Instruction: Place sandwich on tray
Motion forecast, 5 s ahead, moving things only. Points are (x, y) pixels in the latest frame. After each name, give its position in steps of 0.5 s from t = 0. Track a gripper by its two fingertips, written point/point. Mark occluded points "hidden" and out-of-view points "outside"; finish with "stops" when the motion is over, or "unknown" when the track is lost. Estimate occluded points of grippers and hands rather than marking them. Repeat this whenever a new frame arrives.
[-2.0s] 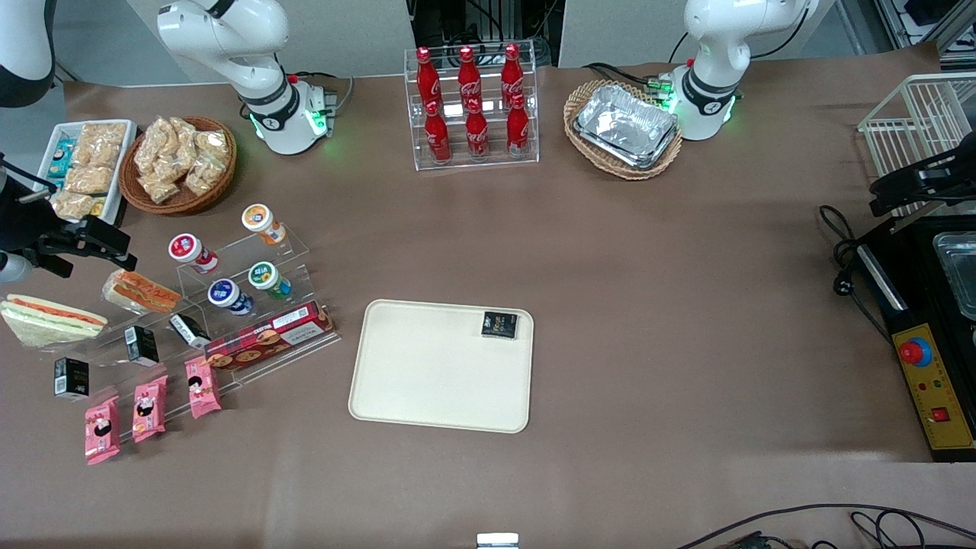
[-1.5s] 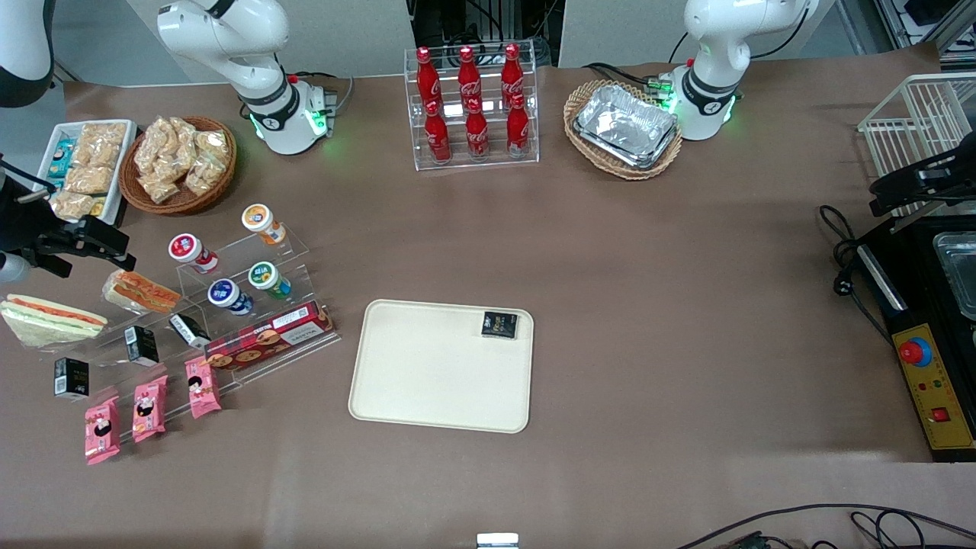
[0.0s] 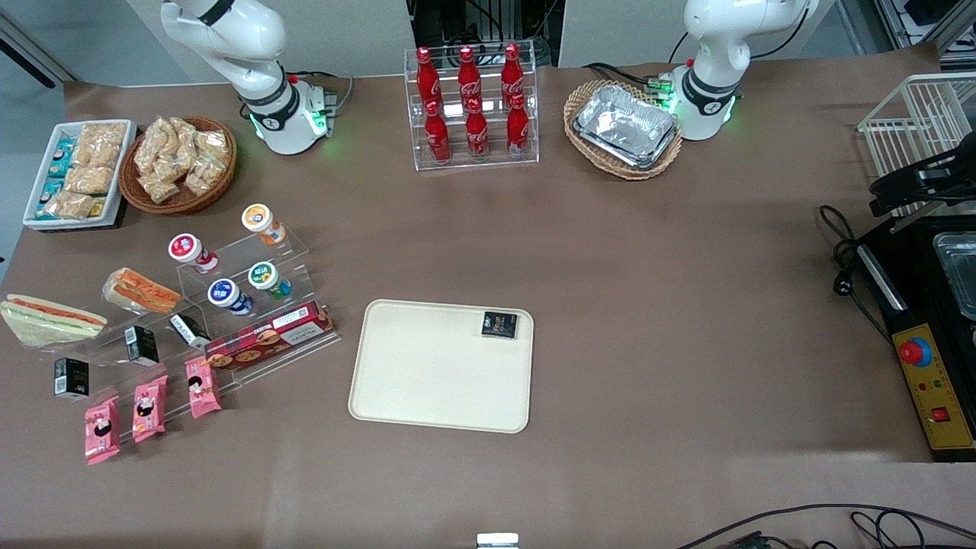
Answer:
left gripper: outside outside outside (16, 285)/(1, 331) (26, 286)/(8, 333) (35, 290)/(16, 335) (42, 297)/(26, 340) (38, 304)/(31, 338) (30, 307)/(26, 337) outside (37, 310)/(18, 340)

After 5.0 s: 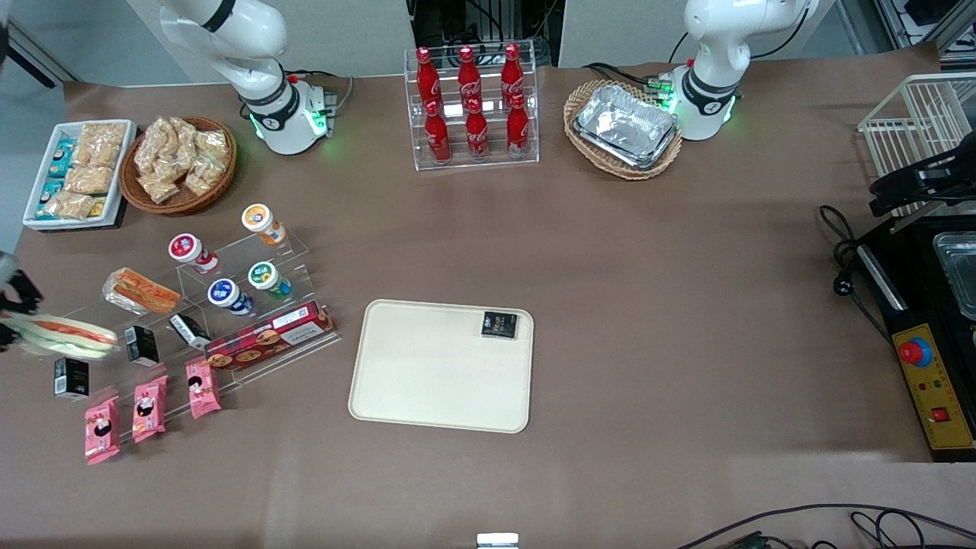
wrapped triangular white-bread sandwich: (63, 337) (215, 349) (347, 351) (405, 376) (429, 396) (435, 396) (436, 393) (438, 389) stops
left gripper: (37, 310)/(18, 340) (200, 317)/(179, 351) (341, 329)/(326, 353) (405, 362)/(393, 382) (432, 384)/(421, 403) (438, 384)/(427, 404) (441, 379)/(428, 401) (444, 374)/(429, 398) (424, 355)/(404, 387) (354, 320)/(337, 348) (293, 299)/(289, 320)

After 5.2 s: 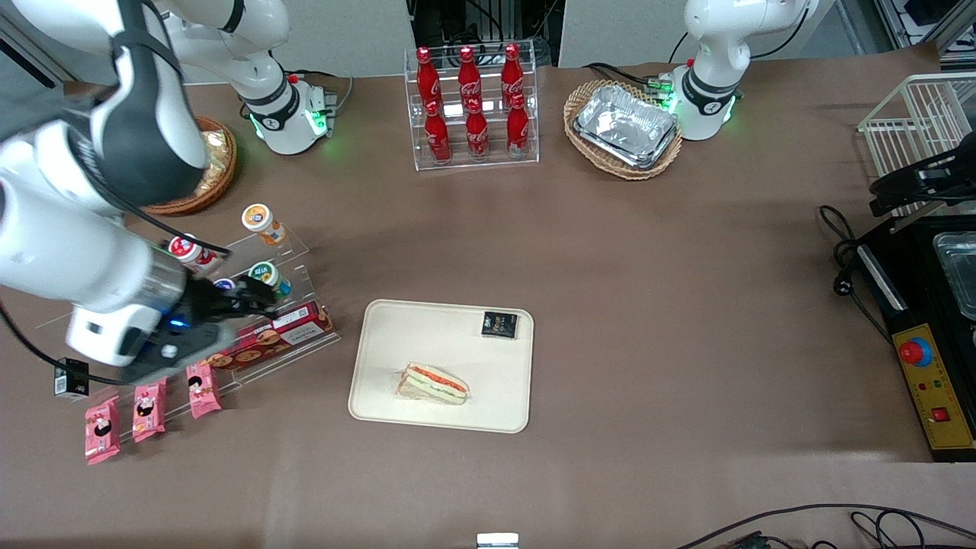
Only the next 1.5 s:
left gripper: (274, 293)/(274, 311) (167, 266)/(170, 289) (122, 241)/(127, 265) (128, 240)/(132, 264)

